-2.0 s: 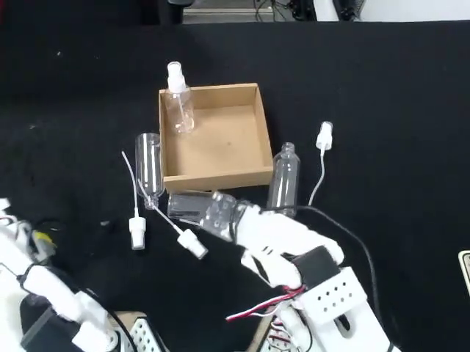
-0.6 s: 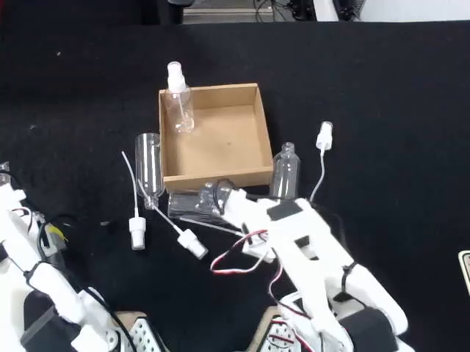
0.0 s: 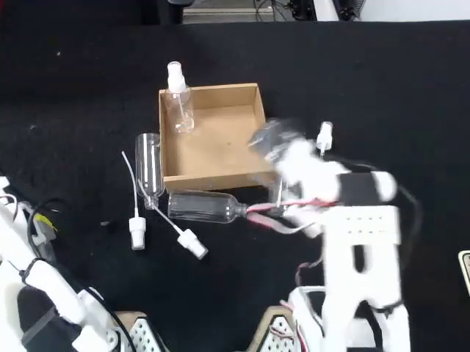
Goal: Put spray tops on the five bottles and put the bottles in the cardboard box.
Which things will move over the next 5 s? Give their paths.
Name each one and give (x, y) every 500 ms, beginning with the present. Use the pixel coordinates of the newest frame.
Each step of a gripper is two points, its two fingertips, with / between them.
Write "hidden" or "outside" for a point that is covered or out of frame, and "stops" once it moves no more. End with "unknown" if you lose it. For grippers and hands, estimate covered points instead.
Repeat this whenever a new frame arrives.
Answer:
white spray top with tube: (301, 202) (394, 191) (387, 202) (385, 207) (385, 207) (380, 207) (371, 208) (362, 208) (362, 208) hidden hidden
clear plastic bottle: (43, 243) (79, 224) (86, 233) (89, 236) stops
left gripper: (27, 241)/(57, 230) (63, 216)/(93, 203) (70, 224)/(101, 213) (73, 227)/(104, 217) stops
right gripper: (317, 221)/(325, 211) (387, 208)/(401, 208) (380, 216)/(399, 218) (377, 222)/(399, 225) (379, 228)/(398, 230) (375, 229)/(392, 229) (367, 226)/(383, 224) (360, 222)/(375, 219) (361, 220)/(382, 220) (371, 217)/(392, 223) (382, 218)/(400, 229)

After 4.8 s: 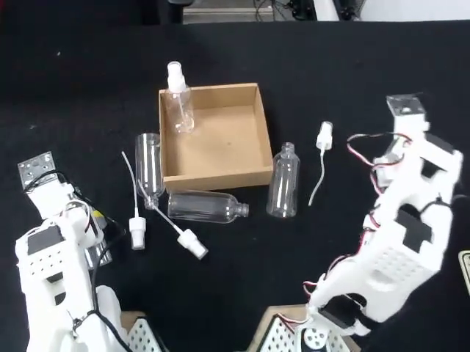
clear plastic bottle: (89, 236) (89, 236) (89, 236) (89, 236) (89, 236) (89, 236) (89, 236) (89, 236) (86, 228) (78, 208) (68, 184)
left gripper: (73, 227)/(104, 217) (73, 227)/(104, 217) (73, 227)/(104, 217) (73, 227)/(104, 217) (73, 227)/(104, 217) (73, 227)/(104, 217) (73, 227)/(104, 217) (73, 227)/(104, 217) (69, 220)/(100, 210) (60, 203)/(93, 191) (47, 179)/(83, 166)
right gripper: (382, 217)/(401, 227) (382, 219)/(399, 231) (383, 221)/(397, 234) (383, 224)/(394, 237) (381, 225)/(391, 238) (377, 228)/(387, 241) (380, 223)/(392, 232) (380, 214)/(395, 218) (379, 187)/(393, 187) (383, 139)/(398, 137) (355, 105)/(375, 100)

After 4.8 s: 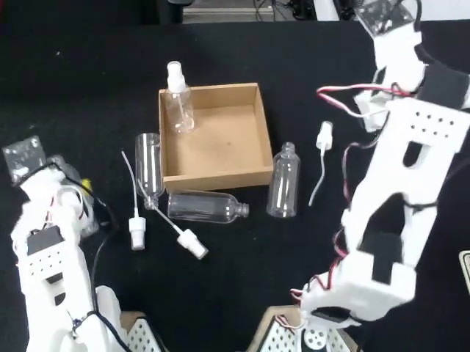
white spray top with tube: hidden hidden (269, 96) (196, 65) (141, 38) (117, 38) (101, 57) (84, 76) (83, 90) (93, 101) (98, 107)
clear plastic bottle: (73, 197) (62, 165) (53, 139) (72, 133) (106, 126) stops
left gripper: (54, 192)/(88, 180) (38, 159)/(76, 145) (24, 132)/(66, 116) (46, 124)/(88, 111) (82, 114)/(126, 107) stops
right gripper: (385, 110)/(401, 107) (311, 98)/(335, 88) (235, 78)/(268, 63) (154, 33)/(194, 19) (96, 4)/(138, 0) (75, 10)/(114, 7) (63, 36)/(97, 25) (51, 62)/(80, 43) (99, 74)/(129, 53) (188, 77)/(222, 59) (284, 107)/(322, 98)

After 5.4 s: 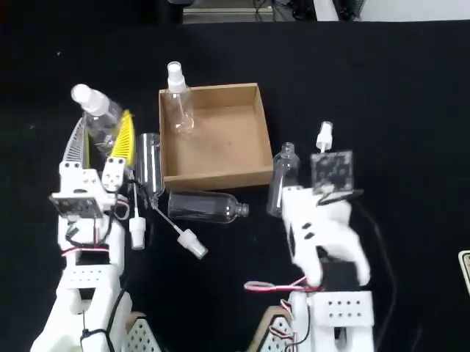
clear plastic bottle: (107, 128) (16, 198) (6, 211) (3, 211) hidden (6, 213) hidden (3, 205) (8, 205) (12, 204) (37, 173)
left gripper: (83, 116)/(127, 110) (0, 192)/(9, 164) (0, 209)/(0, 180) (0, 211)/(0, 185) (0, 215)/(0, 188) (0, 211)/(1, 185) (0, 205)/(0, 179) (0, 201)/(0, 175) (0, 202)/(1, 176) (0, 203)/(1, 177) (14, 165)/(34, 143)
right gripper: (291, 176)/(317, 172) (270, 189)/(292, 183) (270, 189)/(292, 183) (270, 189)/(292, 183) (270, 189)/(292, 183) (270, 189)/(292, 183) (270, 189)/(292, 183) (270, 189)/(292, 183) (270, 189)/(292, 183) (270, 189)/(292, 183) (275, 188)/(297, 183)

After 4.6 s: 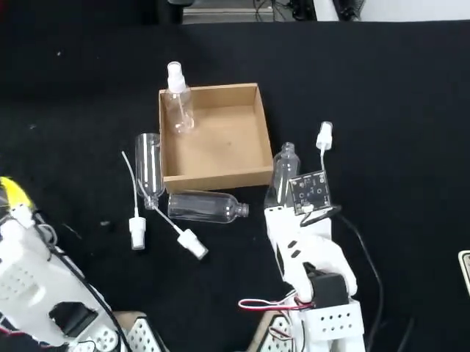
white spray top with tube: hidden hidden (62, 114) (119, 106) (157, 110) (169, 118) (176, 123) (178, 127) (176, 126) (175, 126) (171, 126)
clear plastic bottle: (13, 204) (43, 165) (78, 132) (130, 126) (165, 130) (175, 137) (181, 141) (183, 145) (181, 144) (180, 144) (176, 144)
left gripper: (0, 203)/(1, 177) (18, 155)/(42, 135) (44, 115)/(87, 100) (104, 103)/(147, 98) (144, 103)/(184, 105) (157, 111)/(195, 114) (166, 117)/(202, 121) (169, 121)/(203, 125) (166, 121)/(200, 125) (165, 121)/(200, 125) (160, 121)/(196, 123)
right gripper: (270, 189)/(292, 183) (276, 188)/(298, 183) (281, 186)/(303, 182) stops

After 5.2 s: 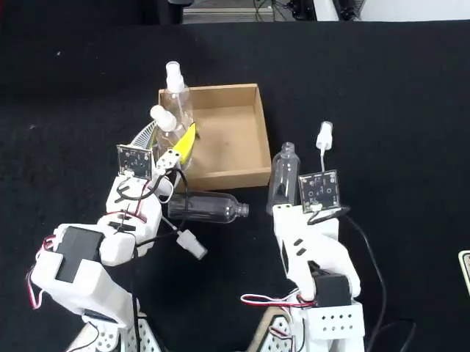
left gripper: (157, 120)/(195, 122) (157, 120)/(195, 122) (157, 120)/(195, 122) (159, 122)/(203, 129) (160, 123)/(207, 133) (159, 127)/(206, 137) (148, 138)/(198, 147) (128, 155)/(181, 160) (113, 167)/(166, 169) (115, 159)/(162, 159) (118, 150)/(158, 150)

